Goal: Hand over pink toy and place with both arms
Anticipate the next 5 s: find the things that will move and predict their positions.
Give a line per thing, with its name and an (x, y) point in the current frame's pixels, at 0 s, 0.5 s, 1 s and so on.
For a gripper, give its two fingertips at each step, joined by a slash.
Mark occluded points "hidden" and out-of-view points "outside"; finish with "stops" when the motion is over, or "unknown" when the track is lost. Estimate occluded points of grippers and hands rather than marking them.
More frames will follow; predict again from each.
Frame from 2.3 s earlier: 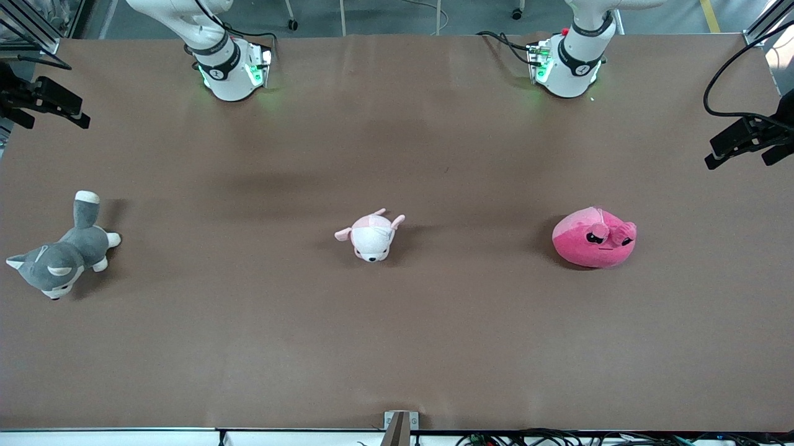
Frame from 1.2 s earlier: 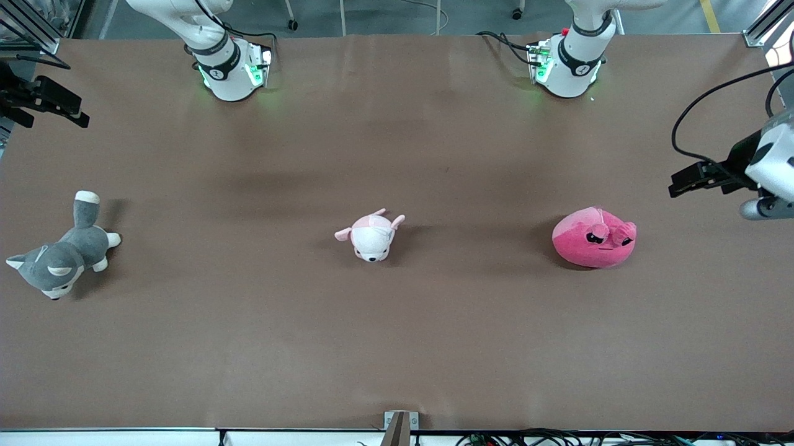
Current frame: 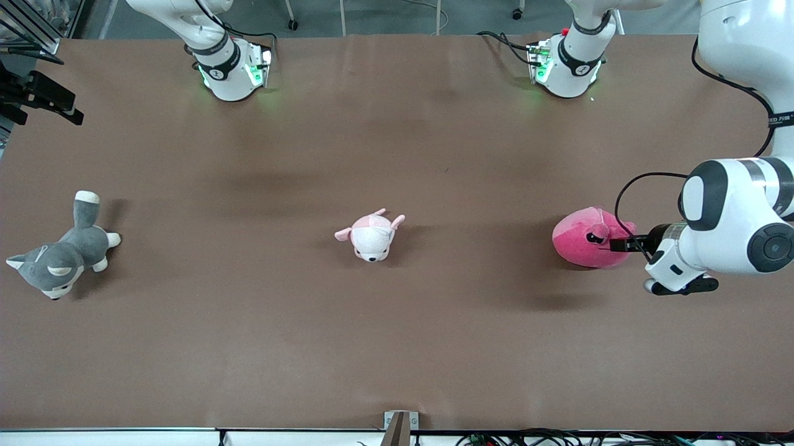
round bright pink plush toy: (594, 238) (594, 238) (594, 238) (594, 240) (577, 232) (502, 202) (436, 180) (379, 163) (351, 156) stops
robot's left gripper: (610, 243)/(646, 241) (609, 241)/(637, 239) (610, 237)/(631, 235) (613, 235)/(618, 234) (606, 224)/(610, 223) (520, 179)/(524, 178) (431, 136)/(436, 134) (369, 120)/(374, 119) (352, 119)/(357, 118) stops
robot's right gripper: (27, 120)/(80, 120) (36, 121)/(89, 120) (39, 122)/(92, 120) (37, 122)/(90, 120) (36, 122)/(89, 121) (43, 145)/(94, 144) (70, 180)/(114, 186) (175, 156)/(209, 180) (249, 119)/(276, 152) (306, 117)/(329, 149) (317, 119)/(338, 148)

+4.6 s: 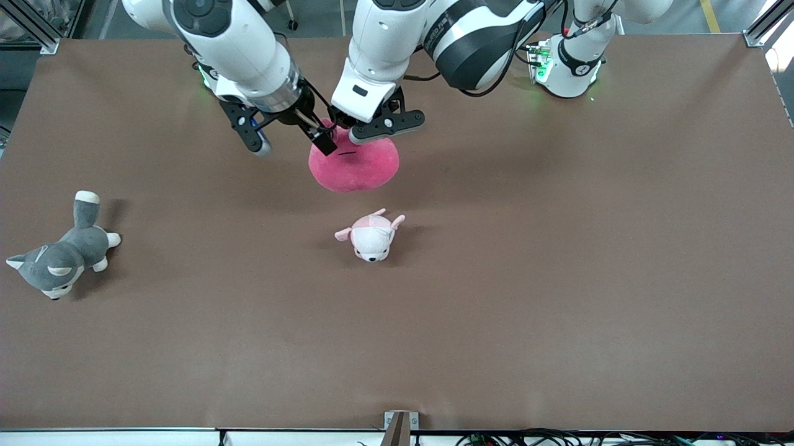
round bright pink plush toy: (354, 159) (354, 159) (357, 159) (360, 157) (336, 160) (290, 182) (262, 197) (241, 208) (220, 218) (216, 221) (213, 224)
robot's left gripper: (353, 121)/(357, 120) (353, 121)/(357, 120) (353, 121)/(357, 120) (353, 121)/(357, 120) (342, 119)/(367, 115) (363, 81)/(410, 75) (490, 71)/(543, 73) (580, 120)/(633, 126) (604, 158)/(654, 163) (623, 164)/(673, 172) (663, 164)/(716, 170)
robot's right gripper: (309, 118)/(332, 149) (316, 119)/(337, 148) (319, 123)/(333, 141) (325, 130)/(328, 135) (320, 133)/(324, 138) (276, 161)/(279, 165) (202, 183)/(206, 186) (188, 191)/(191, 194) (191, 204)/(194, 207) (164, 208)/(188, 219) (101, 209)/(141, 213)

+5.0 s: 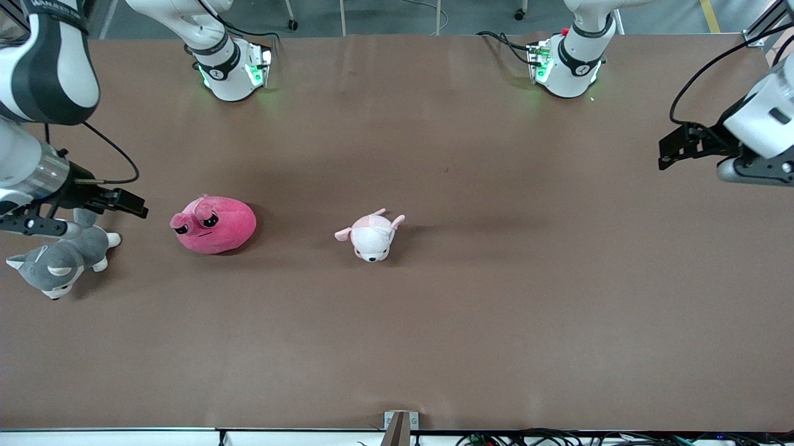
robot's left gripper: (660, 165)/(713, 171) (685, 152)/(741, 157) stops
robot's right gripper: (103, 210)/(143, 214) (71, 197)/(116, 199) (54, 188)/(102, 187) (59, 194)/(106, 193) (68, 181)/(114, 179) (61, 159)/(108, 157) (46, 130)/(95, 128) (56, 125)/(106, 123) (49, 120)/(101, 119) stops

